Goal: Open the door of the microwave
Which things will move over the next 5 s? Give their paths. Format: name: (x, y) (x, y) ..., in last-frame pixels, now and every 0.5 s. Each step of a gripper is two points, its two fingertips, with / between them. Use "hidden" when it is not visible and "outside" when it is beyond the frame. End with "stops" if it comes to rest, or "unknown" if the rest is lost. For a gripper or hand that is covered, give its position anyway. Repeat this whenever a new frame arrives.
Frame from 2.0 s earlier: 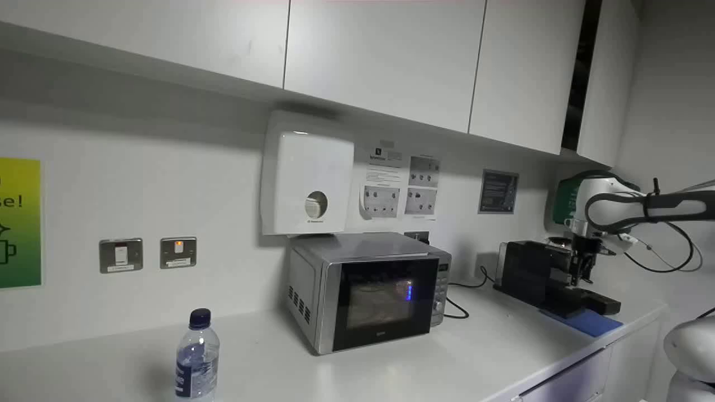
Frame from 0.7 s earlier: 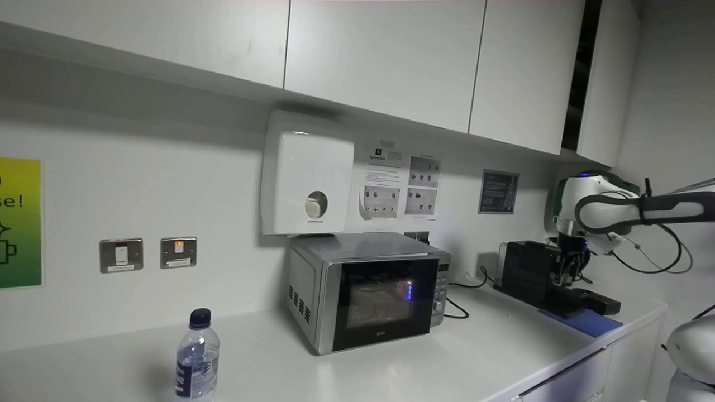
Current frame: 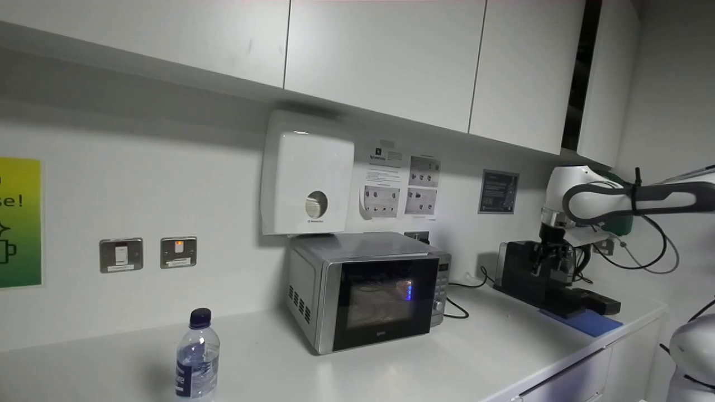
gripper: (554, 269)/(535, 274) (542, 263)/(518, 262) (532, 263)/(507, 256) (523, 265)/(497, 256) (519, 263)/(493, 256) (511, 262)/(484, 256) (503, 263)/(475, 259) (502, 261)/(475, 257) stops

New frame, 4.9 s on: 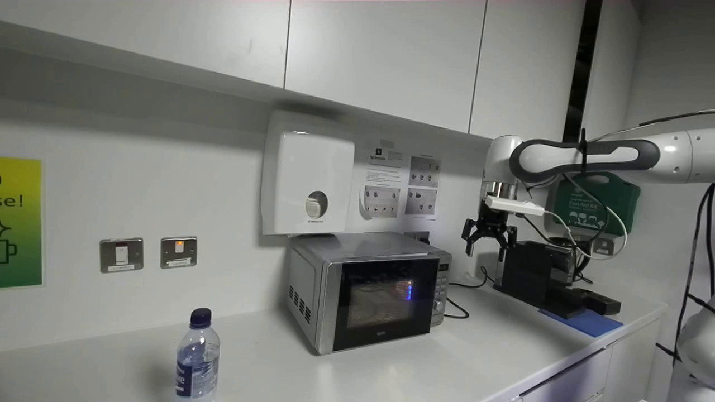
gripper: (499, 261)/(470, 257) (495, 261)/(464, 255) (481, 263)/(450, 255) (460, 260)/(432, 250) (451, 263)/(424, 251) (451, 264)/(424, 253) (451, 265)/(425, 254) (451, 265)/(424, 254) (452, 267)/(425, 256) stops

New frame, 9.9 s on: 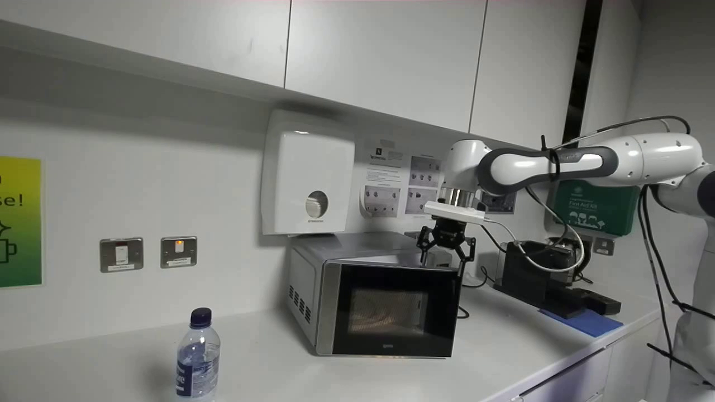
gripper: (457, 275)/(425, 265) (454, 268)/(422, 258) (453, 259)/(422, 249) (451, 256)/(423, 247) (450, 268)/(423, 260) (451, 275)/(425, 267) (451, 279)/(425, 271) (450, 281)/(424, 272) (449, 284)/(422, 274) (443, 290)/(416, 281) (435, 291)/(407, 281)

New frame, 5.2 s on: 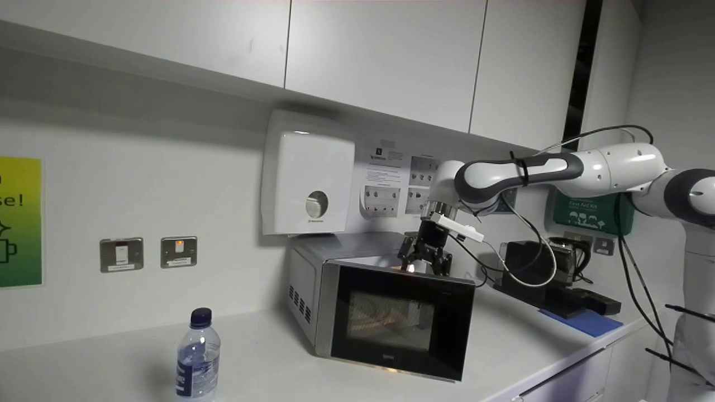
microwave door: (392, 319) (393, 325) (390, 333) (390, 334) (388, 336) (378, 344) stops
gripper: (431, 290)/(404, 280) (426, 294)/(399, 284) (423, 299)/(395, 290) (418, 299)/(390, 290) (412, 302)/(385, 293) (399, 313)/(372, 304) (390, 311)/(363, 302) (387, 303)/(361, 293) (399, 292)/(373, 284) (421, 271)/(396, 267) (447, 250)/(421, 250)

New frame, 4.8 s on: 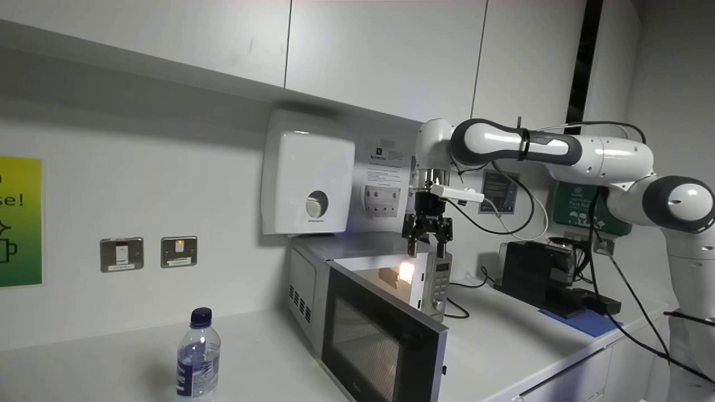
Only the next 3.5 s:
gripper: (439, 258)/(414, 258) (459, 238)/(433, 237) (487, 218)/(463, 216) (515, 210)/(490, 209) (541, 210)/(515, 210) (551, 214)/(528, 216) (548, 227)/(527, 227) (548, 228)/(527, 228)

